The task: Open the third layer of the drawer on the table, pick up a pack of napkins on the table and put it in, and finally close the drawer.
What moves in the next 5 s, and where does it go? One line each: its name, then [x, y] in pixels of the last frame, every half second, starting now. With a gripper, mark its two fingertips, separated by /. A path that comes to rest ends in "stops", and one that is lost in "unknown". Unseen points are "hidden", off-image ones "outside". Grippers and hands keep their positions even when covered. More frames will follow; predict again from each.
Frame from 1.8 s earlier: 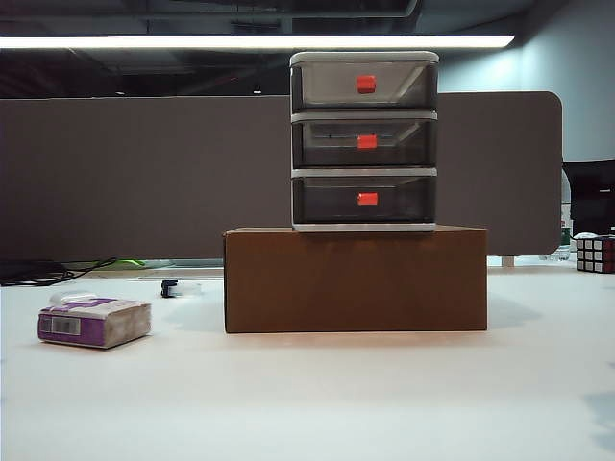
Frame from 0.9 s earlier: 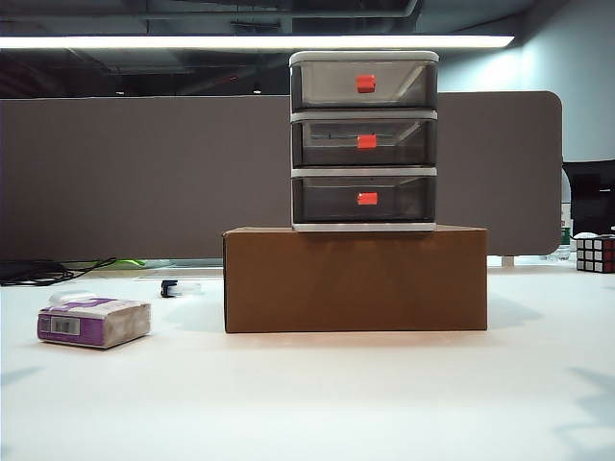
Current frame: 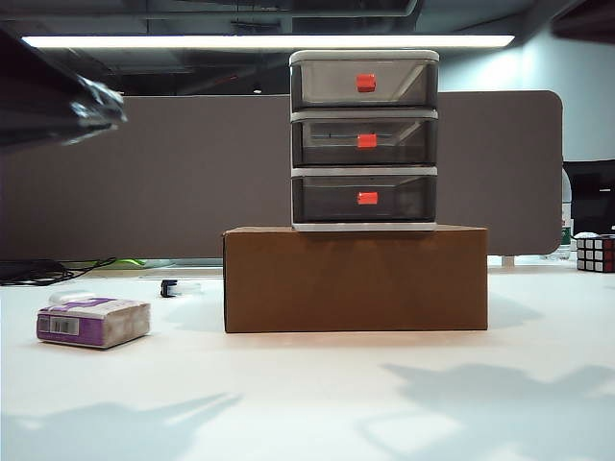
translucent drawer with red handle: [364, 199] [364, 199] [364, 199] [364, 199] [361, 199] [361, 199] [358, 199] [357, 199] [357, 199] [364, 199] [381, 198]
robot's left gripper: [112, 111]/[117, 105] [284, 99]/[292, 93] [362, 181]/[410, 171] [341, 199]/[388, 193] [334, 203]/[379, 197] [352, 205]/[394, 198] [347, 206]/[376, 201] [350, 204]/[363, 202] [357, 201]/[360, 200] [368, 204]/[372, 204] [398, 210]/[402, 209]
robot's right gripper: [552, 28]/[552, 28] [451, 66]/[451, 66] [477, 131]/[477, 131] [447, 160]/[447, 160] [447, 158]/[447, 158] [447, 158]/[447, 158] [447, 158]/[447, 158] [446, 158]/[446, 158] [414, 132]/[414, 132] [408, 152]/[408, 152] [404, 142]/[404, 142]

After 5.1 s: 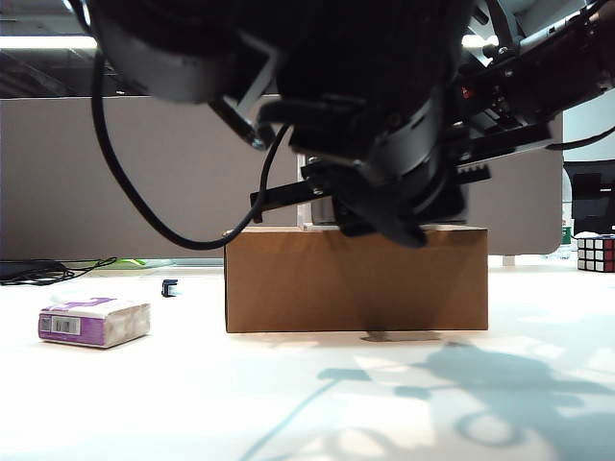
purple and white napkin pack: [94, 322] [94, 322] [94, 322] [94, 322] [94, 322] [94, 322] [94, 322] [94, 322] [95, 321] [108, 314] [118, 313]
translucent drawer with red handle: [385, 198] [400, 197] [393, 197] stops
robot's left gripper: [409, 211]/[414, 210] [431, 217]/[436, 215] [406, 225]/[412, 223] [379, 176]/[442, 166] [93, 72]/[151, 63] [41, 176]/[79, 173] [74, 284]/[73, 317] [82, 267]/[60, 311] [120, 275]/[82, 341] [132, 294]/[103, 339] [143, 292]/[125, 333]
robot's right gripper: [404, 142]/[404, 142] [405, 142]/[405, 142] [402, 141]/[402, 141] [399, 126]/[399, 126] [415, 70]/[415, 70] [417, 77]/[417, 77] [417, 85]/[417, 85] [418, 93]/[418, 93] [418, 94]/[418, 94] [420, 90]/[420, 90] [426, 78]/[426, 78]

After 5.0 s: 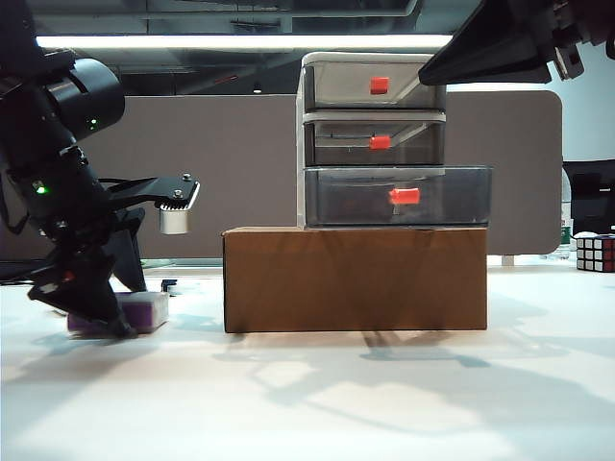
purple and white napkin pack: [118, 313] [120, 314] [123, 309] [116, 257] [209, 134] [351, 87] [395, 111] [401, 179] [403, 188] [402, 188] [408, 191]
robot's left gripper: [142, 294]/[122, 335] [110, 303]/[97, 336] [111, 310]/[108, 324] [109, 268]/[106, 281] [189, 126]/[185, 134] [331, 97]/[342, 103] [371, 116]/[384, 121] [372, 126]/[395, 135] [375, 94]/[392, 97] [388, 109]/[403, 110] [400, 154]/[416, 152]
robot's right gripper: [425, 77]/[425, 77] [428, 78]/[428, 78] [428, 78]/[428, 78] [431, 65]/[431, 65] [441, 22]/[441, 22] [443, 19]/[443, 19] [453, 9]/[453, 9] [454, 7]/[454, 7] outside outside outside

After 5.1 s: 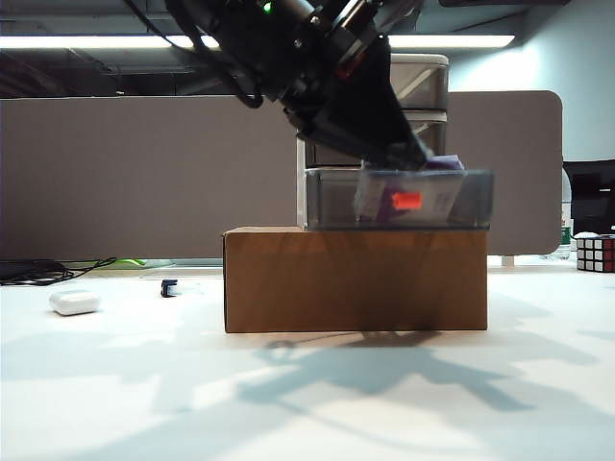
purple and white napkin pack: [408, 191] [391, 199] [390, 200] [390, 200] [383, 200] [374, 200] [364, 201] [363, 202] stops
translucent drawer with red handle: [396, 200] [397, 197] [397, 197] [397, 197] [389, 197] [380, 197] [371, 198] [370, 199] stops
robot's left gripper: [399, 164]/[416, 161] [366, 88]/[383, 76] [399, 84]/[403, 80] [386, 181]/[388, 180] [386, 187]/[388, 187] [352, 188]/[354, 188] [352, 175]/[354, 175] [351, 191]/[353, 192] [344, 186]/[346, 187] [317, 123]/[319, 124] [105, 43]/[107, 42]
robot's right gripper: outside outside [380, 10]/[380, 10] [362, 20]/[362, 20] [361, 28]/[361, 28] [361, 29]/[361, 29] [361, 29]/[361, 29] [361, 29]/[361, 29] [362, 35]/[362, 35] outside outside

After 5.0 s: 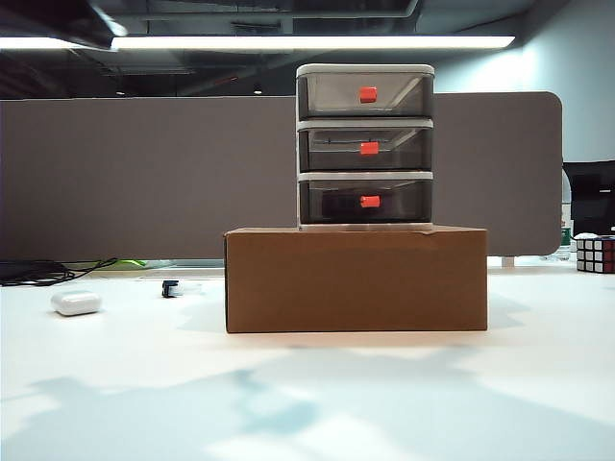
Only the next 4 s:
robot's left gripper: [105, 43]/[107, 43] [64, 112]/[66, 111] [55, 95]/[57, 94] [45, 143]/[47, 143] [13, 176]/[15, 175] outside outside outside outside
robot's right gripper: outside [585, 38]/[585, 38] outside outside outside outside outside stops

